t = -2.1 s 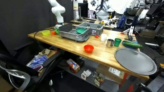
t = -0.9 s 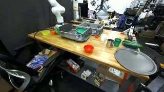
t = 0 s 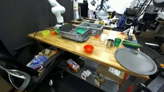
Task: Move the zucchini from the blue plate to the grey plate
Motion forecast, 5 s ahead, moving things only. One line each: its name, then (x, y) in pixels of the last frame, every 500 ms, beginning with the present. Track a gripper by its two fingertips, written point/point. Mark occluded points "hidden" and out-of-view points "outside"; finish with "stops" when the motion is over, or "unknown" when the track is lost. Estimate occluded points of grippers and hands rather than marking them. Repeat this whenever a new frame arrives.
gripper: (144, 31)/(139, 34) (142, 36)/(137, 39) (142, 36)/(137, 39) (140, 38)/(135, 41) (138, 41)/(135, 44) (137, 41)/(134, 45) (137, 43)/(134, 47) (137, 44)/(134, 47) (136, 45)/(134, 47) stops

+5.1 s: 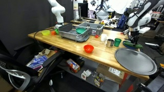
green zucchini: (133, 45) (133, 44) (134, 42) (135, 46) (137, 51) (138, 55) (138, 58) (138, 61) (136, 63) (135, 61) (135, 61)
gripper: (136, 45)/(135, 46) (136, 44)/(134, 45) (138, 42)/(136, 42) (136, 44)/(134, 44) (139, 52)/(137, 52) (141, 55)/(140, 55) (143, 60)/(144, 60) (141, 62)/(142, 62) (140, 61)/(140, 62) (137, 57)/(137, 58) (137, 57)/(137, 58)

